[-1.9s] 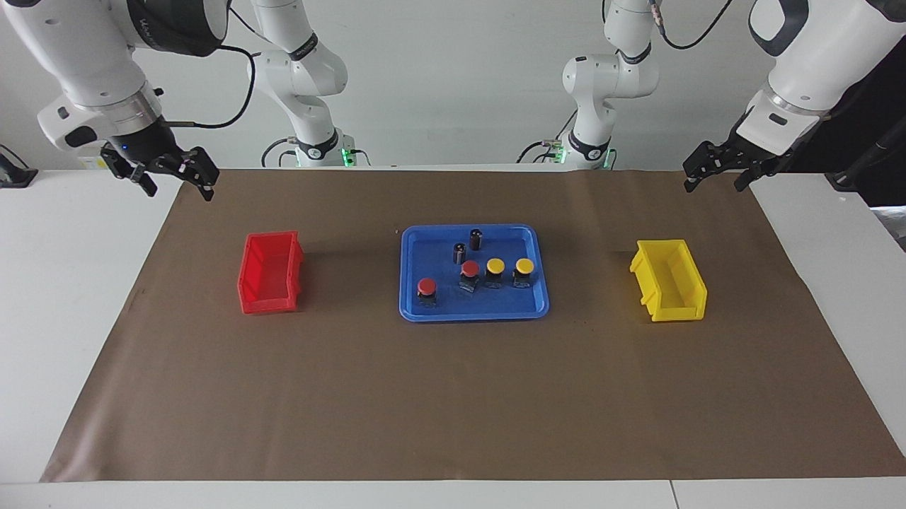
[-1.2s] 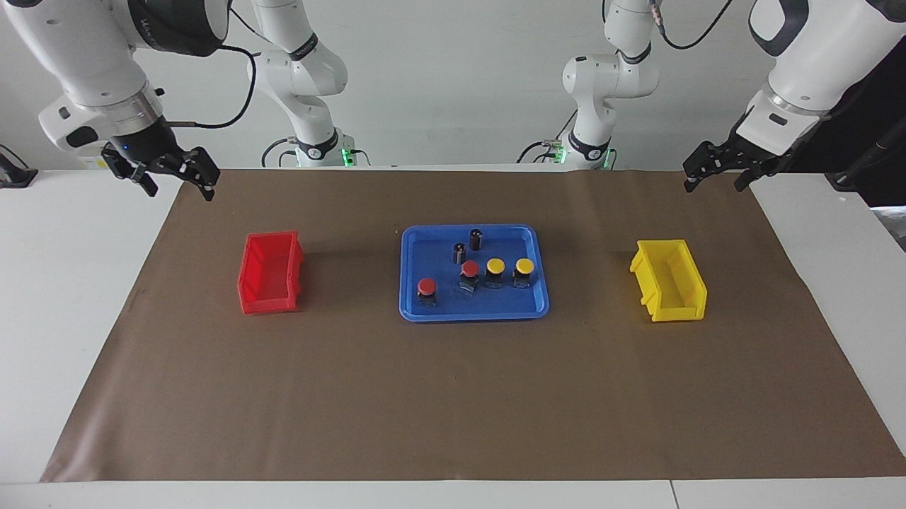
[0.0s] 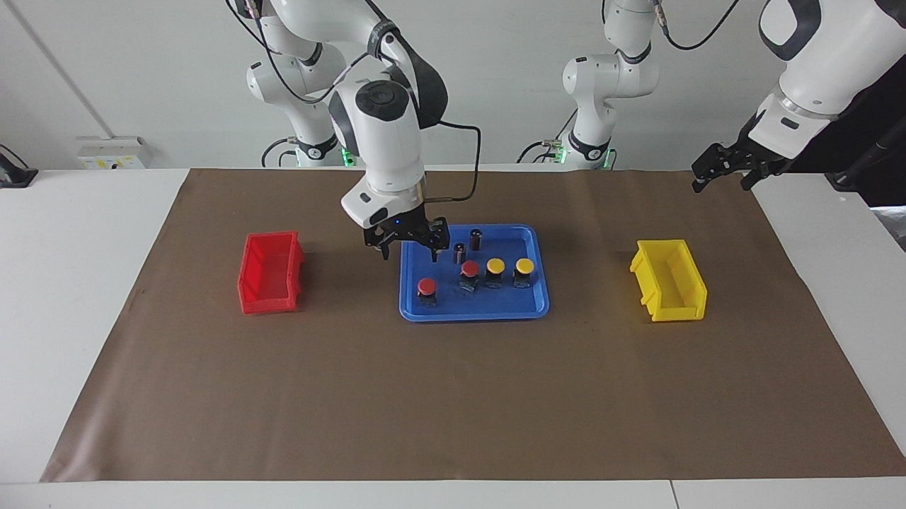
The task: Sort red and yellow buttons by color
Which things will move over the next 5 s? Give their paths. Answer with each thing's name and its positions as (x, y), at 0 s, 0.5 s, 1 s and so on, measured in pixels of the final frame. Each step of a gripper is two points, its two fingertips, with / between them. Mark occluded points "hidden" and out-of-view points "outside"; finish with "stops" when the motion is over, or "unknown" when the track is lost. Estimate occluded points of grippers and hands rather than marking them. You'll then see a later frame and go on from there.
red push button: (426, 291) (426, 291) (426, 291) (424, 289) (370, 276) (283, 251) (271, 251) (265, 251) (272, 255) stops
yellow push button: (522, 273) (522, 273) (522, 273) (522, 273) (522, 273) (522, 273) (522, 273) (523, 273) (524, 273) (524, 273) (549, 267)
robot's left gripper: (699, 189)/(744, 186) (689, 186)/(734, 185) (606, 215)/(649, 212) (553, 261)/(592, 258) (528, 266)/(566, 265) (518, 270)/(556, 269) (506, 268)/(544, 268) (510, 269)/(541, 268) (514, 272)/(535, 271) (513, 273)/(532, 272) (519, 267)/(534, 266)
robot's right gripper: (389, 258)/(433, 260) (401, 280)/(437, 281) (413, 293)/(445, 293) (418, 294)/(435, 295) (384, 285)/(402, 285) (258, 247)/(277, 245) (254, 252)/(272, 249) (259, 255)/(276, 252) (262, 259)/(279, 256) (257, 259)/(284, 254) (243, 247)/(274, 242)

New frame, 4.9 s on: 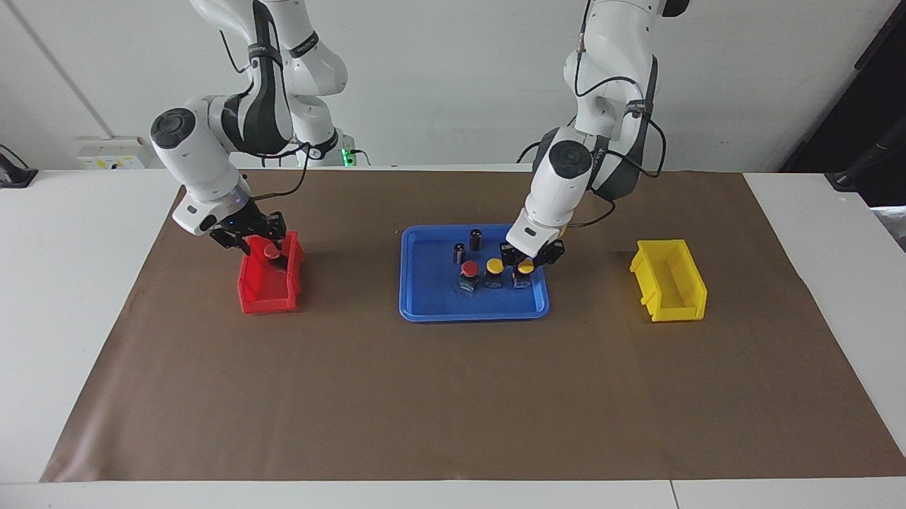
red push button: (469, 276) (469, 276) (469, 276) (469, 276) (469, 276) (469, 276) (469, 276) (466, 277) (389, 263) (272, 259) (258, 267)
yellow push button: (524, 273) (624, 250) (672, 247) (672, 258) (668, 262) stops
robot's left gripper: (514, 272)/(530, 271) (597, 245)/(613, 244) (678, 242)/(694, 243) (666, 257)/(682, 257) (662, 261)/(677, 261) (660, 263)/(675, 263) (659, 263)/(673, 263) (659, 263)/(674, 263) (654, 263)/(676, 262) (665, 253)/(686, 253) (613, 242)/(643, 239)
robot's right gripper: (249, 252)/(278, 248) (286, 242)/(323, 238) (422, 244)/(456, 244) (448, 263)/(481, 262) (452, 275)/(483, 274) (453, 277)/(480, 276) (457, 275)/(483, 274) (459, 277)/(477, 277) (393, 265)/(413, 265) (251, 254)/(271, 252) (249, 271)/(269, 267)

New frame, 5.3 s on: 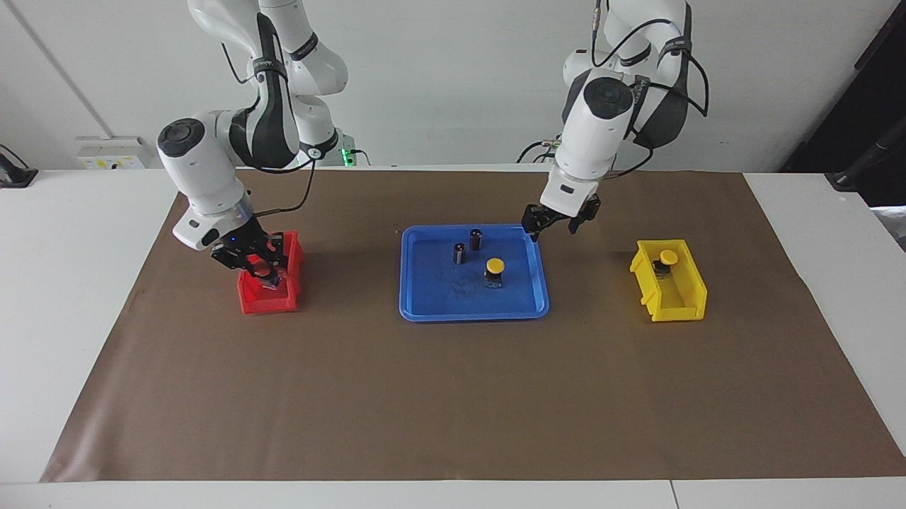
yellow push button: (494, 273) (494, 273) (494, 273) (494, 273) (494, 273) (494, 273) (496, 273) (543, 262) (623, 249) (676, 269) (681, 279)
robot's left gripper: (535, 240)/(570, 232) (493, 252)/(527, 245) (469, 262)/(502, 255) (477, 271)/(511, 265) (486, 280)/(518, 274) (484, 280)/(514, 274) (488, 279)/(505, 276) (499, 274)/(513, 271) (620, 254)/(636, 251) (697, 278)/(712, 277) (679, 284)/(693, 281)
robot's right gripper: (255, 275)/(273, 272) (258, 279)/(276, 276) (258, 280)/(278, 277) (252, 278)/(279, 273) (229, 250)/(264, 242) (187, 210)/(236, 202) (174, 198)/(224, 197) (167, 194)/(217, 194) (164, 194)/(214, 195) (173, 196)/(224, 195) (173, 196)/(224, 195)

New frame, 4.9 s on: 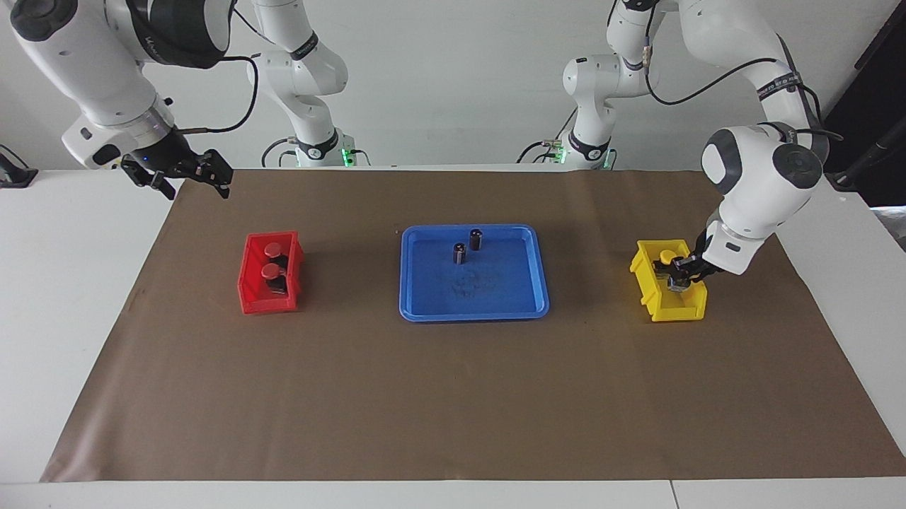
robot's left gripper: (679, 284)/(694, 281) (679, 288)/(693, 285) (675, 290)/(689, 286) (670, 291)/(683, 288) (667, 291)/(680, 287) (667, 291)/(679, 287) (667, 291)/(679, 287) (666, 291)/(680, 287) (668, 291)/(683, 287) (673, 286)/(695, 280) (683, 271)/(720, 262)

